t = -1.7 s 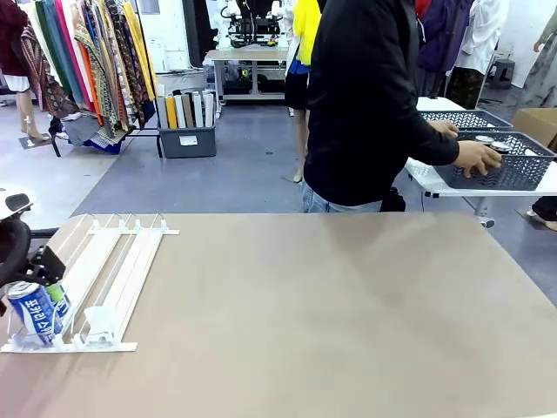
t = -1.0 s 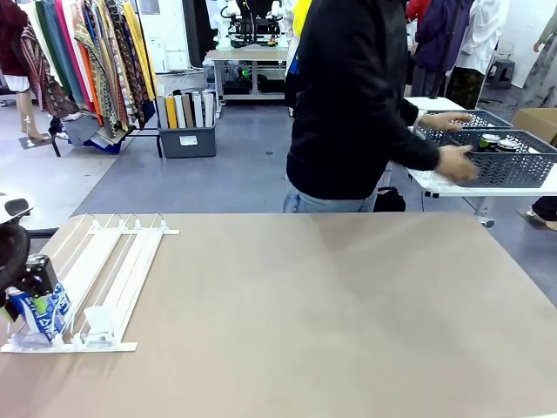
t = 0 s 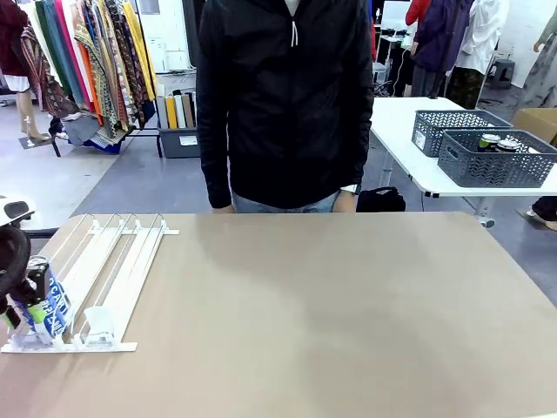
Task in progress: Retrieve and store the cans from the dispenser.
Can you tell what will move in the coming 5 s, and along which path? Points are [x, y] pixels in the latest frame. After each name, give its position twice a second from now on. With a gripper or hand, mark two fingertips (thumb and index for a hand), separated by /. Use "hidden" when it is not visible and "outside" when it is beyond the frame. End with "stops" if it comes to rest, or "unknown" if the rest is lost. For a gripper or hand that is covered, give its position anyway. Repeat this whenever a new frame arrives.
gray plastic basket with white label: [460, 133] [460, 133] [460, 133] [460, 133] [460, 133] [465, 105] [488, 112] [457, 179] [444, 237] [459, 254] [462, 258]
human hand on the left: [235, 221]/[228, 233] [278, 211]/[273, 224] [322, 201]/[317, 214] [366, 191]/[362, 204] [440, 117]/[446, 127] [453, 102]/[458, 109] [446, 102]/[455, 112] [399, 146]/[406, 163] [382, 185]/[384, 208] [384, 188]/[385, 215] [306, 202]/[301, 221]
human hand on the right: [335, 214]/[343, 226] [346, 195]/[355, 204] [358, 176]/[368, 182] [369, 158]/[380, 160] [419, 104]/[429, 99] [418, 92]/[426, 86] [447, 96]/[464, 85] [441, 146]/[462, 140] [445, 193]/[466, 191] [467, 196]/[490, 209] [398, 203]/[411, 217]
robot's left gripper: [40, 318]/[18, 323] [45, 311]/outside outside outside [12, 270]/outside [46, 278]/outside [49, 290]/outside [58, 295]/[6, 304] [61, 297]/[9, 305] [50, 301]/[19, 305] [48, 299]/[16, 303]

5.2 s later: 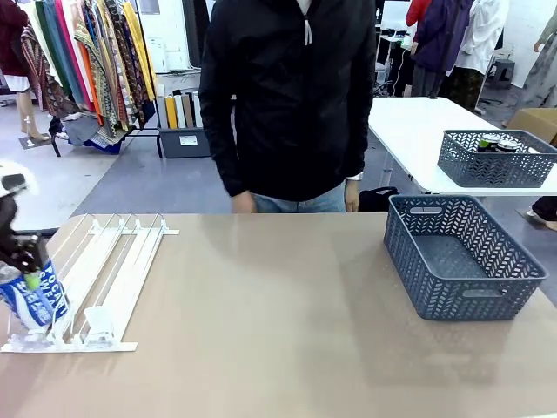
blue Pocari Sweat can: [24, 298] hidden hidden hidden hidden [286, 246] [285, 252] [284, 261] [286, 270] stops
blue Pocari Sweat can: [45, 289] [38, 300] [30, 311] stops
human hand on the left: [256, 213]/[249, 226] [246, 217]/[239, 229] [237, 220]/[230, 232] outside outside outside outside outside outside outside outside
human hand on the right: [347, 210]/[352, 219] [343, 211]/[350, 221] [339, 211]/[347, 223] [349, 212]/[356, 224] [362, 213]/[369, 224] [375, 214]/[381, 225] [364, 214]/[372, 225] [353, 214]/[362, 225] stops
robot's left gripper: [36, 288]/[2, 292] outside outside outside [205, 170]/[178, 166] [293, 230]/[271, 220] [296, 253]/[275, 242] [293, 264]/[273, 253] [297, 268]/[276, 259] [304, 263]/[272, 248] [295, 217]/[260, 208]

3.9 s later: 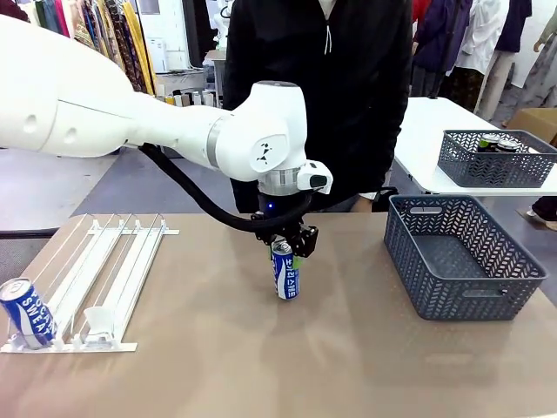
blue Pocari Sweat can: [285, 270] [288, 270] [290, 270] [292, 270] [294, 269] [296, 269] [298, 269] [442, 218] [470, 259] stops
human hand on the left: outside outside outside outside outside outside [285, 260]/[306, 266] [430, 221]/[453, 204] [464, 266]/[484, 260] [466, 234]/[488, 233] [320, 204]/[328, 206]
human hand on the right: [352, 214]/[360, 225] [353, 214]/[362, 225] [355, 214]/[364, 224] [357, 214]/[366, 224] [359, 214]/[368, 224] [361, 214]/[370, 224] [363, 214]/[372, 224] [370, 213]/[378, 223] outside [376, 212]/[383, 223] [357, 214]/[366, 225]
robot's left gripper: [296, 268]/[276, 259] [302, 265]/[274, 251] [300, 234]/[265, 222] [287, 195]/[253, 192] [287, 195]/[253, 192] [280, 179]/[247, 183] [148, 135]/[120, 155] [15, 138]/[14, 182] [9, 135]/[17, 183] [9, 134]/[16, 181] [26, 173]/[13, 210]

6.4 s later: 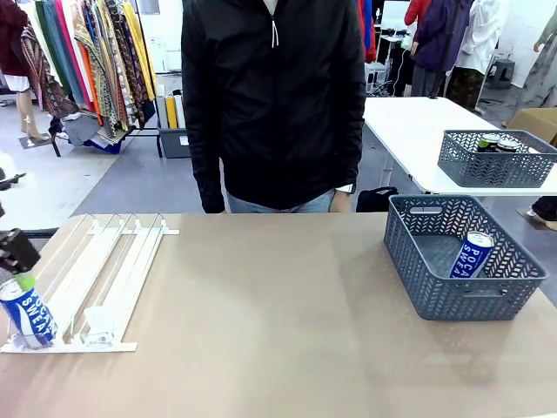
blue Pocari Sweat can: [29, 313] [29, 313] [29, 313] [29, 313] [29, 313] [29, 313] hidden hidden hidden [28, 219] [259, 225]
human hand on the right: [331, 213]/[339, 226] [335, 213]/[344, 226] [345, 214]/[354, 226] [358, 216]/[366, 228] [360, 217]/[368, 229] [362, 218]/[370, 230] [364, 219]/[371, 230] [365, 219]/[372, 231] outside outside outside
robot's left gripper: [24, 288]/outside [34, 279]/outside [37, 294]/outside [36, 301]/outside [44, 300]/outside [38, 301]/[9, 301] [35, 296]/[5, 296] outside outside [32, 197]/[1, 195] [267, 213]/[241, 206]

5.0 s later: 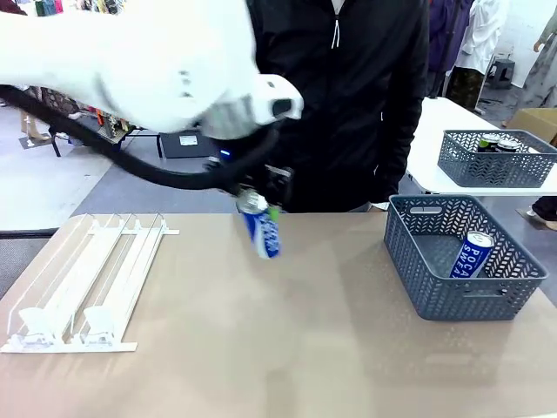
blue Pocari Sweat can: [259, 225] [285, 240] [286, 260] [281, 280] [284, 284] [284, 284] [284, 284] [331, 251] [416, 228] [435, 235] [435, 237]
human hand on the left: outside outside outside outside outside outside [288, 230]/[267, 245] [322, 235]/[326, 236] [407, 235]/[428, 223] [397, 199]/[411, 191] [276, 207]/[272, 216]
human hand on the right: outside outside outside [366, 219]/[374, 231] [365, 219]/[372, 230] [366, 219]/[373, 230] [364, 217]/[373, 228] [367, 213]/[375, 224] [370, 211]/[379, 221] [367, 212]/[376, 222] [346, 214]/[354, 225]
robot's left gripper: [267, 213]/[241, 206] [300, 232]/[276, 224] [303, 242]/[280, 234] [294, 274]/[273, 265] [299, 272]/[270, 259] [295, 227]/[261, 220] [166, 181]/[150, 201] [9, 210]/[27, 245] [5, 218]/[23, 255] stops

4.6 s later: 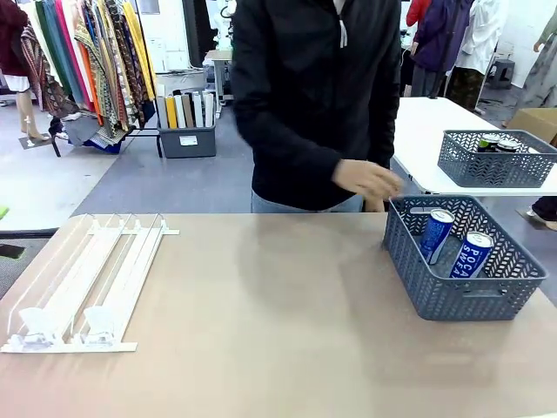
blue Pocari Sweat can: [470, 259] [470, 259] [470, 259] [470, 259] [475, 240] [500, 147] [497, 86] [466, 115] [473, 128] stops
blue Pocari Sweat can: [435, 237] [435, 237] [435, 237] [435, 237] [439, 221] [458, 143] [467, 89] [443, 116] [448, 129] stops
gray plastic basket with white label: [462, 258] [462, 258] [462, 258] [462, 258] [464, 240] [473, 153] [479, 92] [460, 120] [462, 134] stops
human hand on the left: [389, 191]/[401, 184] [247, 212]/[240, 224] [306, 214]/[299, 231] [365, 217]/[358, 239] [419, 204]/[415, 227] [454, 128]/[464, 140] [482, 75]/[496, 81] [456, 105]/[461, 112] [422, 134]/[426, 141] [334, 194]/[330, 206] outside
human hand on the right: [366, 212]/[375, 222] [341, 214]/[349, 226] [396, 212]/[407, 225] [451, 210]/[464, 224] [491, 194]/[506, 205] [469, 116]/[483, 113] [454, 70]/[461, 64] [430, 98]/[438, 95] [429, 127]/[436, 124] [382, 185]/[391, 189] [353, 211]/[362, 219]

